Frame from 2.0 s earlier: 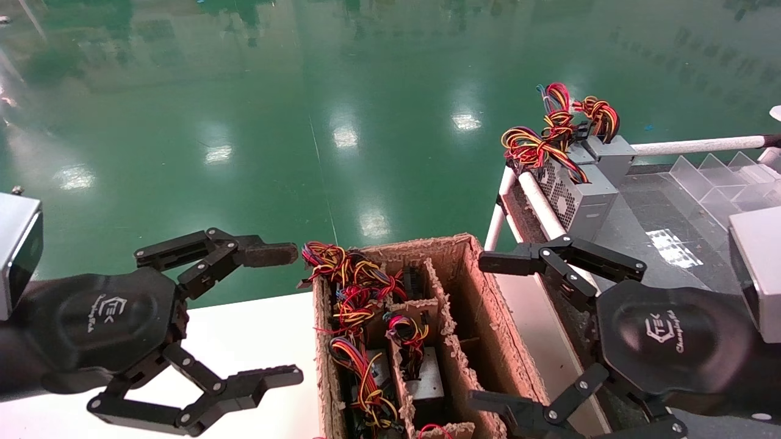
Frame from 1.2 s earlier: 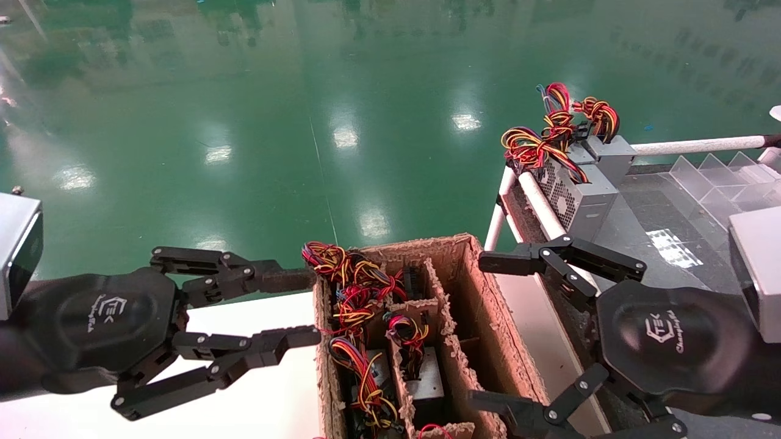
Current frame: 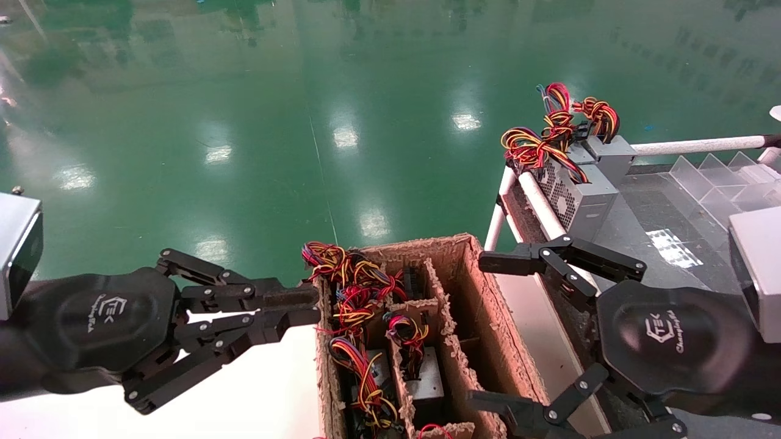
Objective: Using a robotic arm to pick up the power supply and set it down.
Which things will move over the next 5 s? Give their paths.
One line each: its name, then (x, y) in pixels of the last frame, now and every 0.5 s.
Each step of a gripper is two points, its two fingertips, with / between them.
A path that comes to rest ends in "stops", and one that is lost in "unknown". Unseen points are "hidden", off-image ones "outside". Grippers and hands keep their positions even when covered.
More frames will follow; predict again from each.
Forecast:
grey power supply with cables: (422, 379) (422, 379) (422, 379) (422, 379) (422, 379) (422, 379) (423, 377) (447, 308) (471, 238) (555, 154) (654, 96)
robot's left gripper: (320, 310)/(320, 300) (318, 326)/(317, 285) (309, 355)/(308, 263) (298, 374)/(298, 251) stops
robot's right gripper: (471, 395)/(478, 288) (470, 389)/(479, 286) (441, 369)/(457, 300) (398, 358)/(416, 304) (384, 348)/(400, 302) (388, 339)/(397, 313) (393, 326)/(396, 316) (412, 275)/(416, 267) (469, 147)/(473, 139) (551, 9)/(557, 1) outside

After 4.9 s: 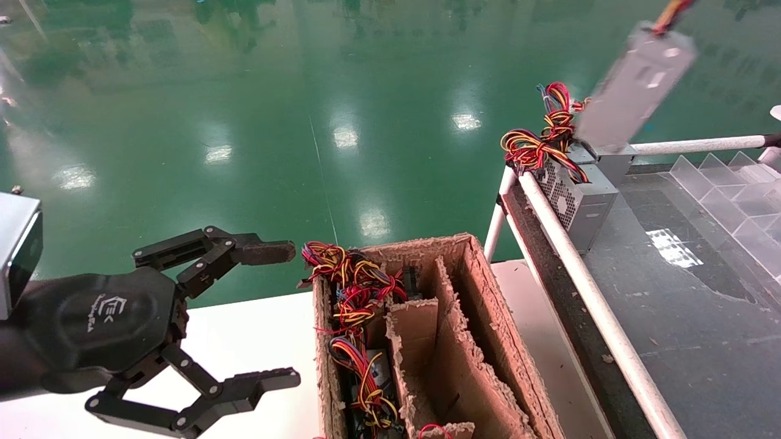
grey power supply with cables: (635, 83) (731, 146) (702, 189) (655, 214) (635, 207) (626, 195) (618, 187) stops
robot's right gripper: outside (774, 18)/outside (733, 104)/(740, 100) (680, 127)/(686, 122) (646, 121)/(652, 117) (626, 116)/(631, 111) (609, 108)/(614, 103) (604, 108)/(610, 103) (601, 111)/(611, 102) (598, 112)/(622, 92) (602, 103)/(639, 75)

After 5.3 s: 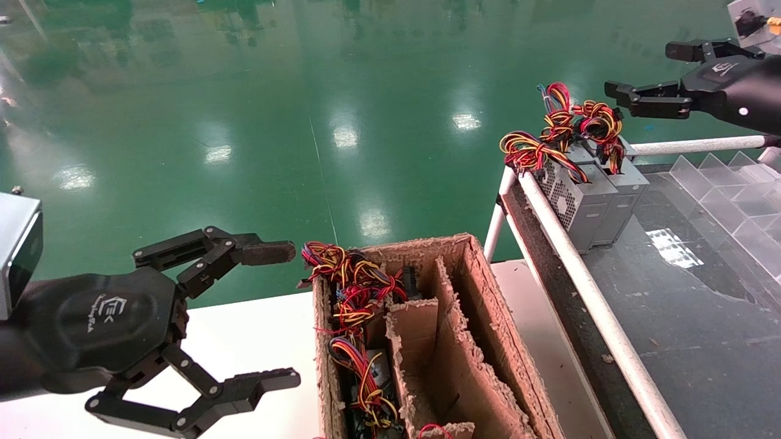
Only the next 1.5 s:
robot's right gripper: (602, 95)/(642, 67) (583, 100)/(622, 69) (551, 134)/(585, 94) (514, 204)/(540, 148)

